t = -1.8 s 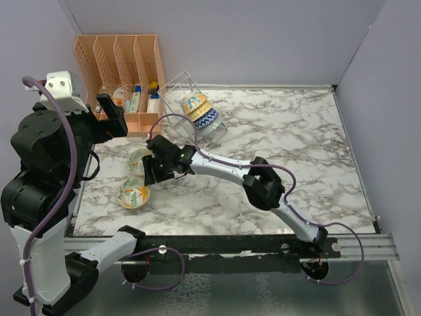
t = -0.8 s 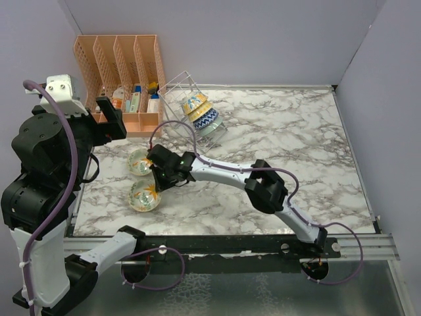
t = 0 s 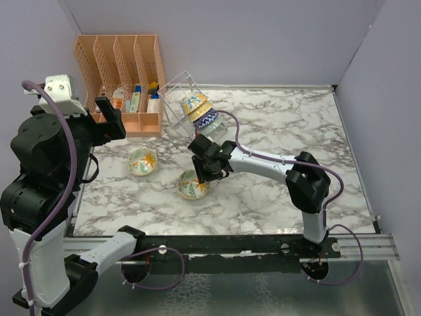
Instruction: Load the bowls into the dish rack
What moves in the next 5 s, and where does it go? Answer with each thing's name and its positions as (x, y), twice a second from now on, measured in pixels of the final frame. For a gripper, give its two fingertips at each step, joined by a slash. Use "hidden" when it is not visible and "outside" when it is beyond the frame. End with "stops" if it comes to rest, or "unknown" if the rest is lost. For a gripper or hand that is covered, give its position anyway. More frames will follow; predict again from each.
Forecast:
floral bowl with orange flower: (193, 185) (194, 185) (193, 186) hidden hidden (187, 172) (181, 103) (185, 86) (189, 84) (188, 92) (188, 95)
robot's right gripper: (201, 182)/(210, 179) (181, 183)/(192, 176) (175, 202)/(184, 194) (185, 199)/(192, 191) (189, 193)/(189, 192) (179, 175)/(180, 174) (180, 103)/(180, 103) (186, 81)/(186, 81) (194, 81)/(194, 82) (193, 91)/(193, 91) (193, 91)/(194, 96)

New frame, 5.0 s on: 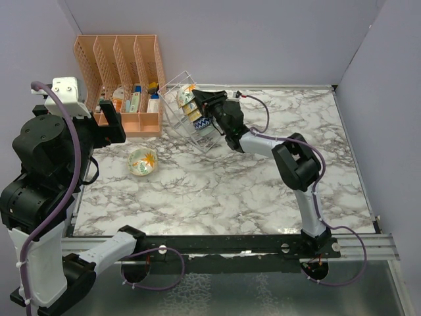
floral bowl with orange flower: (142, 162) (142, 162) (142, 162) (142, 162) hidden hidden hidden hidden hidden (151, 142) (167, 96)
robot's right gripper: (193, 91)/(194, 96) (198, 91)/(198, 99) (193, 103)/(197, 111) (133, 133)/(145, 132) (132, 180)/(142, 169) (137, 185)/(144, 170) (139, 181)/(143, 170) (142, 176)/(144, 171) (146, 165)/(146, 164) (148, 149)/(149, 148) (164, 93)/(164, 93)

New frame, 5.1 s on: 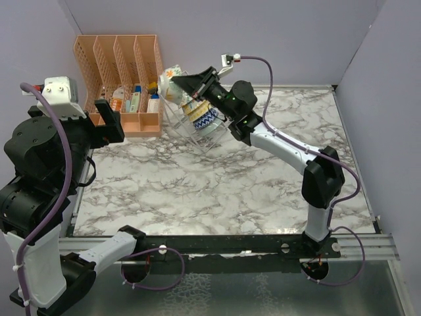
floral bowl with orange flower: (171, 84) (178, 84) (182, 84) stops
robot's left gripper: (80, 114)/(118, 112) (82, 115)/(120, 113) (83, 115)/(121, 113) (82, 115)/(121, 114) (82, 115)/(120, 114) (83, 115)/(121, 114) (82, 114)/(121, 113) (81, 113)/(120, 112) (86, 112)/(124, 111) (108, 116)/(142, 113) (125, 125)/(155, 118)
robot's right gripper: (173, 78)/(173, 79) (183, 76)/(183, 77) (191, 75)/(191, 76) (190, 80)/(189, 81) (190, 79)/(190, 80) (191, 80)/(191, 83) (193, 78)/(191, 85) (197, 78)/(194, 89) (202, 85)/(200, 96) (206, 90)/(208, 101) (224, 114)/(237, 119)

